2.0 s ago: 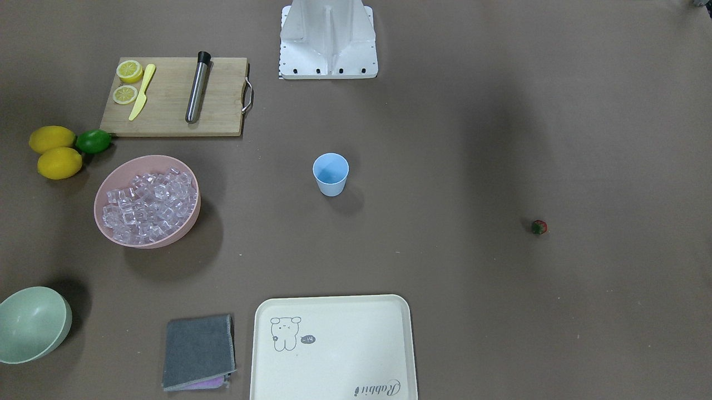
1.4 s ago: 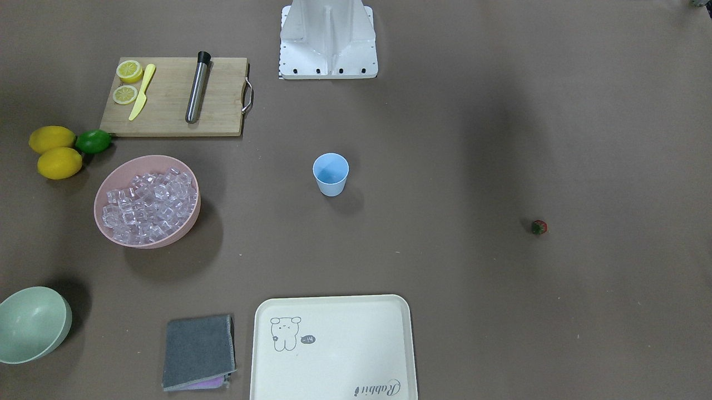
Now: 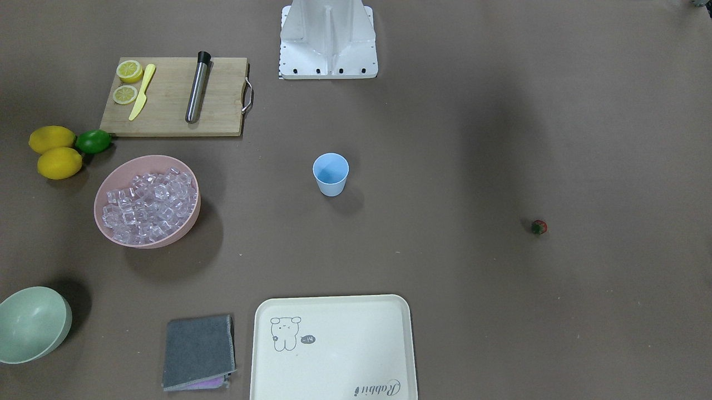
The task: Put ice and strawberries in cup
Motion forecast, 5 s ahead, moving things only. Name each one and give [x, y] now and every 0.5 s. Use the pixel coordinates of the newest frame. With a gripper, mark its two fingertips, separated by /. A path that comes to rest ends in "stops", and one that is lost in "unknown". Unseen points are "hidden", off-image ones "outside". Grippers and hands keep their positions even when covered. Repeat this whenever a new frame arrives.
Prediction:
robot's right gripper: outside outside [72, 166]/[19, 184] [135, 185]/[88, 201] [161, 192]/[117, 205] [166, 201]/[123, 211] [171, 201]/[131, 210] [167, 200]/[129, 207] [172, 198]/[141, 203] [164, 200]/[161, 200] [147, 205]/[147, 205]

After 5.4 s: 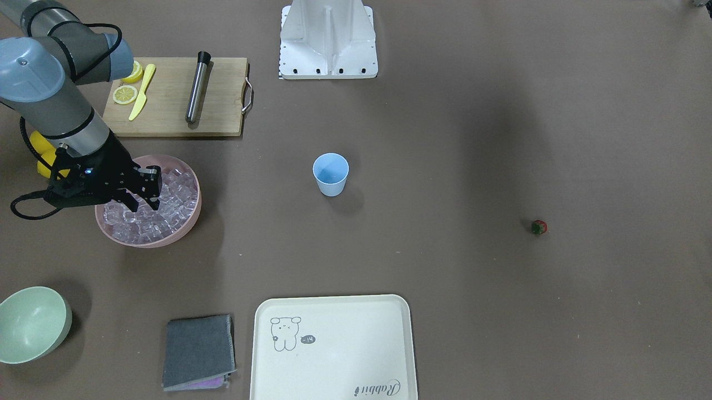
robot's right gripper: [155, 208]/[141, 209] [176, 209]/[134, 210] [178, 212]/[142, 211] [179, 212]/[148, 211] [182, 212]/[151, 210] [180, 212]/[159, 211] [170, 214]/[155, 214] [149, 218]/[149, 218] [163, 217]/[140, 216] [176, 214]/[137, 211] [178, 214]/[145, 211]

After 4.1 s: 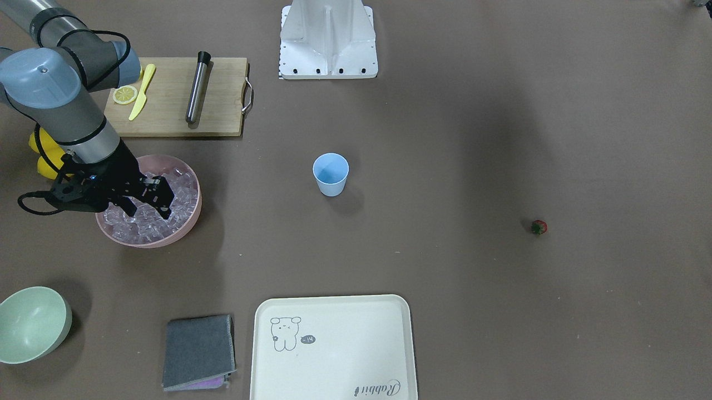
clear ice cube: [166, 214] [166, 214] [166, 214] [166, 214] [166, 214] [165, 214] [161, 211] [178, 204] [227, 195] [279, 174] [308, 163]
robot's right gripper: [166, 217]/[138, 215] [177, 214]/[139, 211] [179, 214]/[145, 211] [176, 215]/[151, 213] [172, 215]/[156, 213] [170, 214]/[160, 213] [163, 211]/[153, 211] [171, 207]/[161, 207] [229, 192]/[219, 194] [291, 168]/[281, 172] [317, 154]/[307, 158]

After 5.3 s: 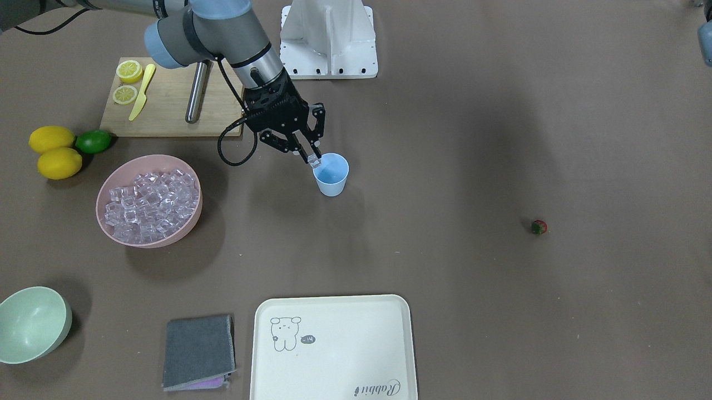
clear ice cube: [314, 162] [319, 168] [324, 174] stops
robot's right gripper: [319, 157]/[310, 161] [335, 163]/[326, 168] [346, 154]/[322, 166] [338, 150]/[300, 169] [283, 164]/[242, 182] [216, 180]/[173, 196] [162, 196]/[118, 206] [161, 203]/[126, 209] [182, 199]/[147, 205] [184, 199]/[151, 204] [180, 202]/[157, 205]

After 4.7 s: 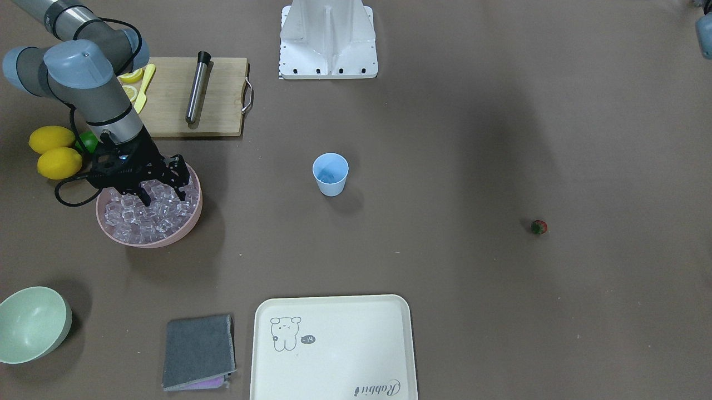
clear ice cube: [162, 193] [159, 195] [156, 197] [171, 194] [207, 187] [249, 174] [288, 161] [306, 161] [324, 161] [327, 163] [329, 163]
robot's right gripper: [183, 199]/[150, 204] [179, 202]/[159, 205] [166, 206]/[156, 207] [171, 201]/[161, 204] [211, 196]/[200, 200] [264, 179]/[254, 184] [303, 161]/[294, 166] [321, 154]/[312, 159] [332, 166]/[323, 171] [336, 169]/[327, 174] [338, 170]/[329, 174]

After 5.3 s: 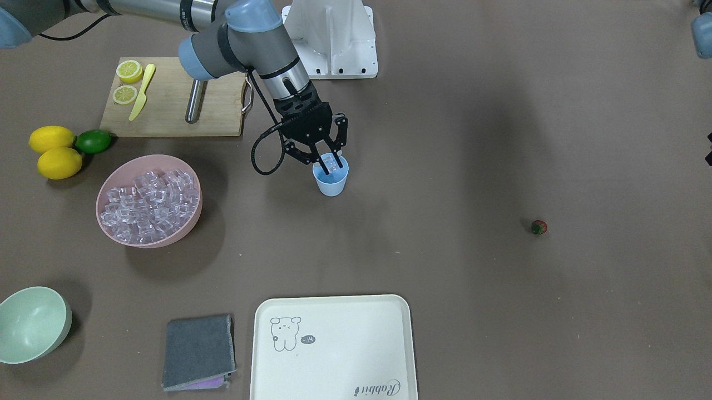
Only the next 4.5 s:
clear ice cube: [330, 162] [330, 170] [330, 177] stops
robot's right gripper: [340, 167]/[329, 173] [350, 156]/[316, 174] [317, 169]/[277, 188] [255, 178]/[213, 196] [192, 191]/[148, 203] [160, 200]/[121, 208] [163, 204]/[126, 210] [172, 200]/[139, 207] [175, 198]/[143, 204] [170, 202]/[150, 206]

